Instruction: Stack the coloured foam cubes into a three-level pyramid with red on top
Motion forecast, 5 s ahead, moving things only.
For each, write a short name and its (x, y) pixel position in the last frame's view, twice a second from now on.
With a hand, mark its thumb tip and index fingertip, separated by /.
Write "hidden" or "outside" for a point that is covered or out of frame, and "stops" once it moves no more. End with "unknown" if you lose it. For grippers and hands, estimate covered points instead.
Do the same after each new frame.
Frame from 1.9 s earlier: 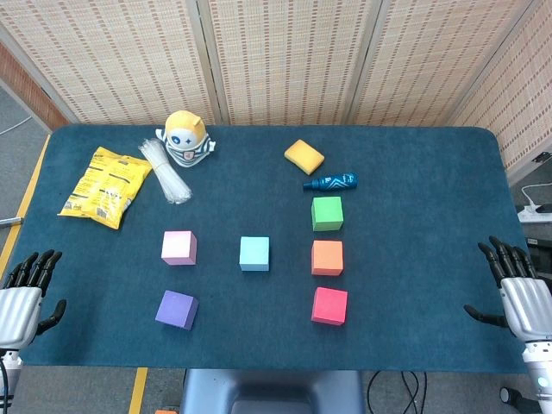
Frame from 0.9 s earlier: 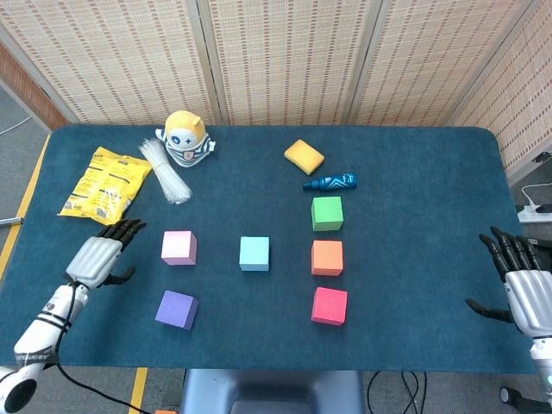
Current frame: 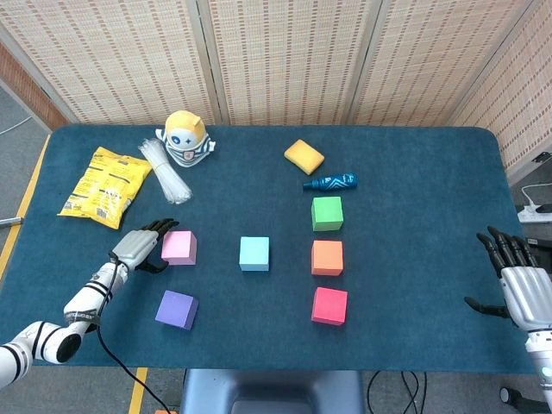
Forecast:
pink foam cube: (179, 248) (186, 246) (210, 248) (220, 251) (224, 253) (228, 253) stops
left robot hand: (167, 262)/(178, 223) (179, 258)/(187, 227) (203, 261)/(212, 230) (213, 264)/(223, 233) (218, 265)/(228, 234) (223, 266)/(232, 235) (224, 267)/(234, 234) (216, 268)/(229, 227) (180, 257)/(189, 213) (151, 252)/(158, 206) (144, 252)/(150, 206)
right robot hand: (465, 298)/(478, 234) (467, 299)/(480, 235) (472, 301)/(486, 237) (475, 301)/(491, 236) (478, 301)/(495, 237) (480, 302)/(499, 239) (483, 302)/(501, 238) (471, 300)/(487, 237) (416, 292)/(414, 233) (364, 284)/(353, 232) (341, 278)/(331, 235)

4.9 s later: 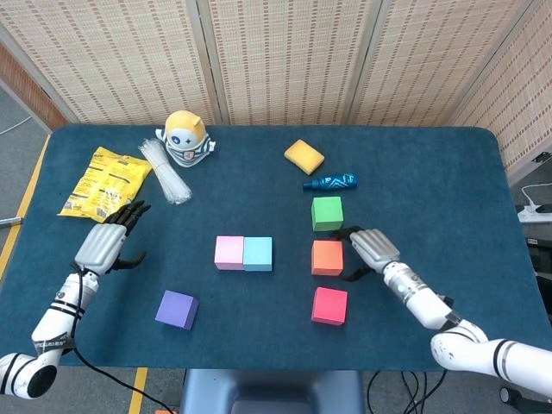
orange foam cube: (327, 258) (327, 258) (315, 255) (298, 253) (288, 253) (284, 254) stops
left robot hand: (144, 252)/(150, 206) (144, 252)/(149, 206) (141, 252)/(146, 205) (138, 252)/(142, 205) (137, 253)/(141, 205) (136, 253)/(140, 206) (136, 253)/(139, 206) (138, 251)/(142, 204) (147, 247)/(154, 201) (180, 236)/(192, 193) (202, 246)/(220, 204)
right robot hand: (342, 279)/(331, 235) (337, 275)/(329, 236) (322, 270)/(316, 235) (305, 267)/(298, 232) (296, 267)/(288, 233) (292, 268)/(284, 234) (290, 268)/(282, 234) (291, 270)/(279, 228) (300, 269)/(285, 215) (351, 251)/(342, 187) (388, 257)/(386, 192)

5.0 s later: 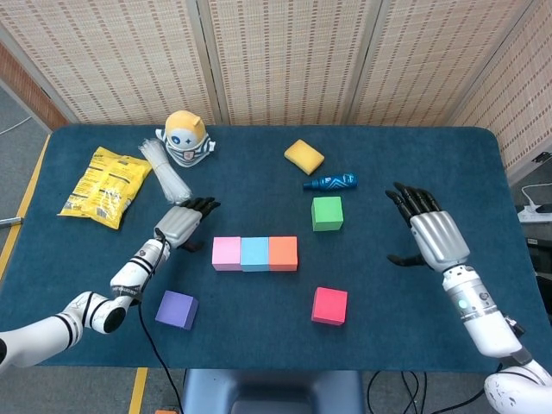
purple foam cube: (177, 310) (177, 310) (177, 310) (177, 310) (177, 310) (177, 310) (177, 310) (186, 285) (213, 241) (241, 243) (243, 245)
left robot hand: (202, 246)/(220, 204) (212, 249)/(236, 206) (208, 240)/(226, 199) (171, 245)/(186, 206) (152, 297)/(171, 258) (147, 323)/(172, 280) (160, 327)/(182, 287) (175, 300)/(189, 266) (204, 257)/(213, 221) (233, 256)/(242, 223) (235, 258)/(246, 224)
right robot hand: (388, 257)/(386, 192) (397, 257)/(399, 192) (404, 257)/(407, 192) (410, 260)/(415, 196) (414, 265)/(420, 201) (415, 267)/(421, 203) (416, 267)/(423, 204) (419, 267)/(428, 203) (424, 266)/(435, 202) (429, 267)/(440, 203) (431, 267)/(443, 203)

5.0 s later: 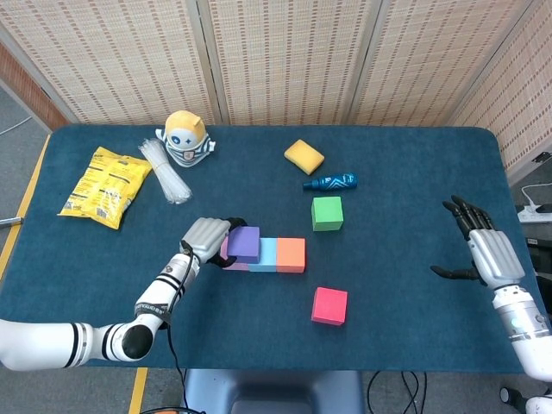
green foam cube: (327, 214) (327, 214) (327, 214) (327, 214) (327, 214) (327, 214) (327, 214) (327, 214) (326, 214) (323, 218) (309, 234)
left robot hand: (235, 258)/(246, 224) (236, 258)/(248, 225) (238, 257)/(249, 224) (238, 257)/(249, 225) (237, 259)/(250, 220) (224, 256)/(238, 210) (171, 241)/(177, 192) (140, 243)/(140, 195) (132, 245)/(131, 197) (122, 246)/(119, 198) (119, 253)/(120, 205)
right robot hand: (431, 267)/(443, 203) (432, 267)/(444, 203) (432, 266)/(445, 202) (433, 266)/(446, 202) (432, 266)/(444, 202) (426, 264)/(435, 200) (386, 249)/(384, 189) (344, 232)/(337, 183) (334, 229)/(330, 189) (328, 232)/(326, 197) (314, 249)/(314, 210)

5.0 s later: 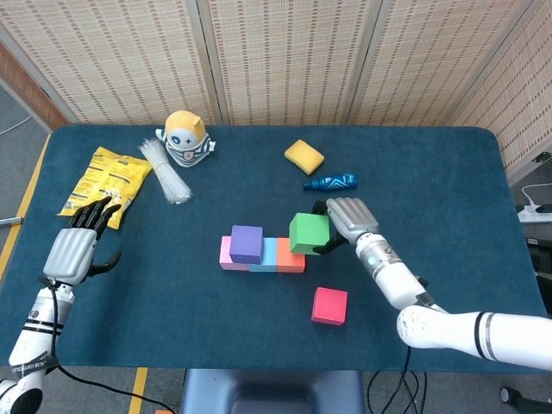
green foam cube: (309, 234) (286, 242) (282, 244) (279, 246) stops
left robot hand: (119, 253)/(120, 205) (116, 257)/(116, 209) (116, 258)/(115, 209) (116, 258)/(114, 210) (116, 258)/(115, 210) (116, 258)/(115, 210) (116, 259)/(113, 210) (116, 259)/(113, 210) (116, 259)/(113, 210) (116, 258)/(113, 209) (109, 254)/(102, 205)
right robot hand: (314, 249)/(314, 210) (291, 257)/(290, 219) (287, 259)/(285, 222) (284, 260)/(282, 224) (283, 260)/(281, 224) (282, 261)/(280, 225) (281, 261)/(280, 225) (280, 261)/(279, 225) (282, 263)/(278, 222) (284, 267)/(276, 211) (333, 267)/(325, 205)

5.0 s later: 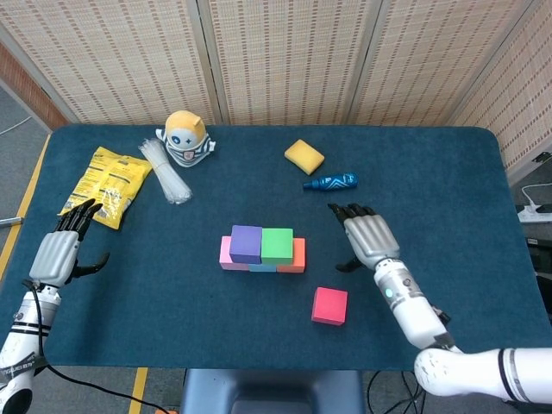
red foam cube: (329, 306) (329, 306) (329, 306) (329, 306) (330, 291) (301, 253) (275, 237) (265, 234) (260, 235) stops
left robot hand: (109, 254)/(102, 204) (116, 256)/(112, 208) (112, 257)/(106, 209) (108, 258)/(101, 209) (109, 258)/(103, 209) (113, 259)/(109, 211) (114, 261)/(111, 213) stops
right robot hand: (336, 267)/(329, 204) (355, 323)/(343, 265) (343, 324)/(332, 271) (333, 325)/(325, 279) (334, 310)/(327, 268) (306, 273)/(296, 228) (278, 255)/(269, 212) (268, 251)/(260, 209) (263, 253)/(255, 212) stops

